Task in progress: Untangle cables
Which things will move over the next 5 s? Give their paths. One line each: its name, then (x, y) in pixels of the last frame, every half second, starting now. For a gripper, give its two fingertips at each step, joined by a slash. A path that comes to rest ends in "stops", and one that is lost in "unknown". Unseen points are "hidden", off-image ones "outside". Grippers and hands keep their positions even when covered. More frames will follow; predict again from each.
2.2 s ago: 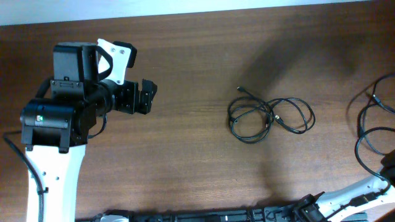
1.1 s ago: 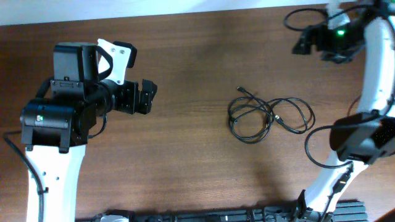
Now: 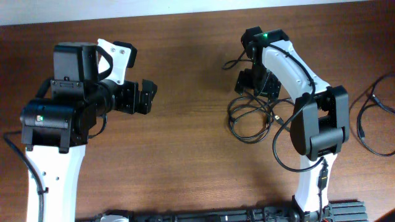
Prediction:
black cable with dark plugs: (251, 118) (251, 118) (251, 118) (251, 118) (251, 118) (252, 117) (252, 117) (248, 106) (241, 94) (239, 62) (256, 68)
black cable with silver USB plug and angled plug: (278, 116) (278, 116) (278, 116) (278, 116) (278, 116) (278, 115) (278, 115) (271, 103) (262, 88) (262, 48) (281, 54)
robot's right gripper: (243, 94)/(267, 100) (239, 87)/(265, 96) (219, 98)/(248, 102) (226, 113)/(253, 119) (225, 117)/(241, 121) (230, 115)/(244, 119) (235, 111)/(240, 112) (238, 107)/(238, 107) (241, 66)/(242, 66) outside outside

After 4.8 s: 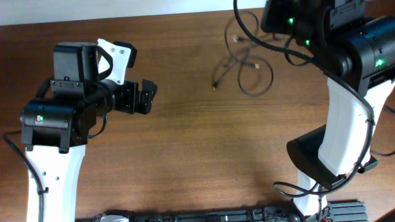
black cable with dark plugs: (246, 59) (272, 83) (275, 89) (277, 90) (285, 92) (291, 93) (284, 91) (276, 92) (276, 91) stops
black cable with silver USB plug and angled plug: (272, 46) (296, 67) (316, 83) (338, 82) (352, 81) (345, 69) (293, 56) (297, 74) (313, 77) (330, 81) (342, 84)
robot's right gripper: (277, 3)/(277, 3) (313, 7)/(313, 7) (344, 43)/(344, 43) (384, 47)/(384, 47) outside (369, 13)/(369, 13) (260, 10)/(260, 10) (306, 36)/(306, 36) (361, 53)/(361, 53) (351, 47)/(351, 47) (361, 49)/(361, 49)

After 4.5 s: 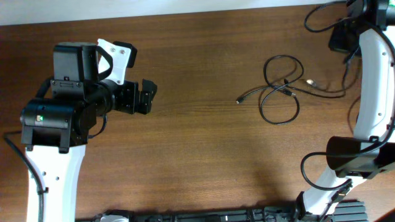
black cable with silver USB plug and angled plug: (330, 81) (342, 84) (354, 87) (365, 89) (367, 79) (369, 69) (373, 74) (371, 83) (367, 91) stops
robot's right gripper: (351, 47)/(351, 47) (361, 49)/(361, 49) outside outside outside outside outside outside (378, 56)/outside (324, 47)/(353, 58) (286, 77)/(309, 85)

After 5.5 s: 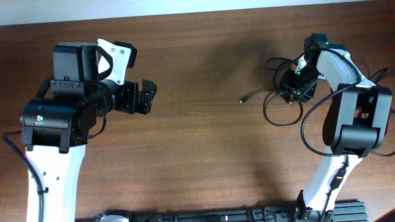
black cable with dark plugs: (284, 93) (287, 91) (304, 48) (338, 17) (352, 18) (347, 29) (341, 44) stops
robot's right gripper: (277, 92)/(290, 99) (284, 92)/(284, 92) (303, 33)/(303, 33) outside outside outside outside/(371, 17) outside/(383, 8) (338, 14)/(381, 18) stops

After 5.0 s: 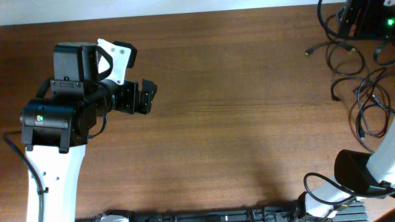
robot's left gripper: (120, 80)/(156, 88) (118, 81)/(154, 89) (123, 91)/(155, 104) (124, 112)/(157, 124) (121, 121)/(154, 129) (113, 128)/(146, 131) (107, 131)/(140, 130) stops

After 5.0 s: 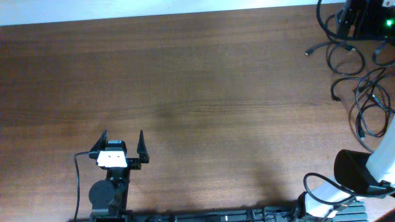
robot's right gripper: (336, 15)/(379, 19) (284, 9)/(323, 4) (248, 28)/(281, 21) (254, 49)/(287, 40) (267, 81)/(300, 73) (272, 103)/(305, 95) (273, 112)/(305, 106) (274, 122)/(307, 116) stops

